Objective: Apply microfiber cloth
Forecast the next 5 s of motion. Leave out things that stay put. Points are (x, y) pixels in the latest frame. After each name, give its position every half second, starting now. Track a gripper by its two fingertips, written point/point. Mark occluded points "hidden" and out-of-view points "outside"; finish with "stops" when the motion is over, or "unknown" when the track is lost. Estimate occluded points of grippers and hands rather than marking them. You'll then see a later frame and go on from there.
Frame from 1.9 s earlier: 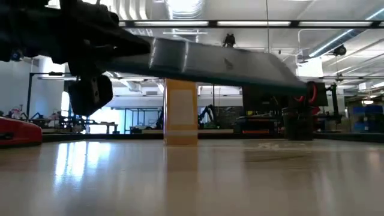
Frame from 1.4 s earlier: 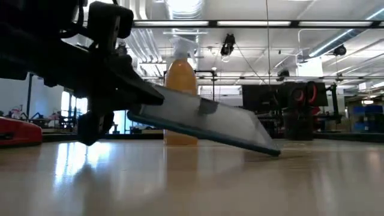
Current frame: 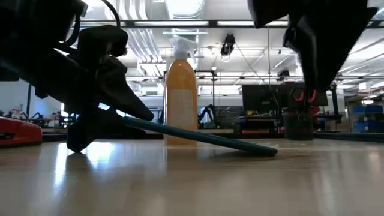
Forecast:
teal tablet: (195, 136) (193, 133) (182, 130) (157, 132) (150, 138) (156, 140) (171, 149) (190, 160) (194, 162) stops
green microfiber cloth: hidden hidden hidden hidden (359, 144) (339, 138) (333, 131) (326, 136) (318, 136) (311, 134) (331, 134)
left gripper: (153, 116)/(146, 128) (142, 125)/(136, 133) (126, 119)/(120, 130) (71, 108)/(67, 126) (80, 109)/(76, 130) (87, 108)/(87, 138) (100, 116)/(98, 145) (116, 130)/(111, 131) (116, 124)/(113, 119) (113, 113)/(111, 109) (115, 108)/(113, 105)
right gripper: (320, 91)/(311, 89) outside outside outside (379, 139)/(370, 133) (293, 137)/(287, 132) (307, 117)/(300, 113) (370, 119)/(365, 114) (345, 126)/(340, 121) (299, 131)/(291, 128) (313, 131)/(305, 128)

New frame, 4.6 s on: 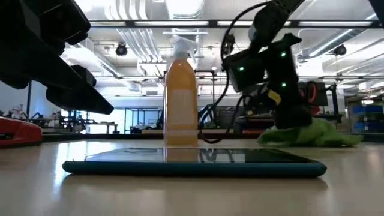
teal tablet: (194, 162) (194, 162) (194, 162) (193, 163) (192, 164) (207, 164) (226, 164) (237, 164) (244, 164) (248, 164) (249, 164)
green microfiber cloth: (310, 134) (336, 134) (287, 131) (270, 132) (252, 133) (230, 133) (206, 132) (208, 132) (215, 131) (238, 134) (272, 138)
left gripper: (112, 110)/(110, 107) (116, 107)/(114, 104) (106, 109)/(105, 106) (94, 132)/(105, 126) (83, 154)/(105, 147) (91, 160)/(110, 152) (105, 160)/(116, 152) (119, 161)/(126, 152) (135, 162)/(140, 152) (147, 159)/(152, 150) (157, 153)/(163, 146)
right gripper: (289, 132)/(281, 130) (319, 131)/(311, 127) (229, 91)/(227, 87) (233, 108)/(229, 104) (237, 126)/(231, 121) (210, 133)/(204, 128) (176, 137)/(170, 132) (188, 135)/(183, 130) (202, 134)/(195, 129) (257, 135)/(249, 130) (340, 138)/(331, 131)

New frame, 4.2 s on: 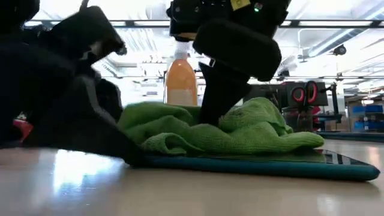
green microfiber cloth: (218, 131) (252, 136) (285, 140) (319, 129) (322, 130) (326, 132) hidden hidden hidden hidden hidden
left gripper: (142, 162)/(146, 152) (151, 157)/(157, 148) (161, 151)/(167, 145) (166, 146)/(170, 140) (171, 142)/(174, 137) (160, 114)/(163, 108) (120, 71)/(122, 66) (99, 45)/(100, 41) (104, 17)/(110, 35) (116, 5)/(121, 25) (113, 12)/(115, 17)
right gripper: (208, 133)/(200, 129) (290, 136)/(282, 130) (373, 139)/(364, 132) outside (354, 61)/(349, 58) (364, 91)/(357, 86) outside outside outside (335, 82)/(333, 79) (332, 62)/(331, 59)

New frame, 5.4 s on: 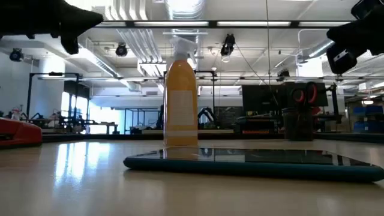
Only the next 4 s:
left gripper: (102, 20)/(103, 17) (99, 40)/(100, 37) (98, 55)/(99, 52) (100, 63)/(100, 60) (101, 67)/(101, 64) (102, 71)/(102, 68) (102, 77)/(103, 74) (103, 81)/(103, 79) (103, 83)/(104, 81)
right gripper: (328, 35)/(328, 32) (323, 38)/(323, 35) (312, 43)/(312, 40) (311, 49)/(312, 46) (306, 48)/(307, 45) (296, 55)/(297, 53) stops

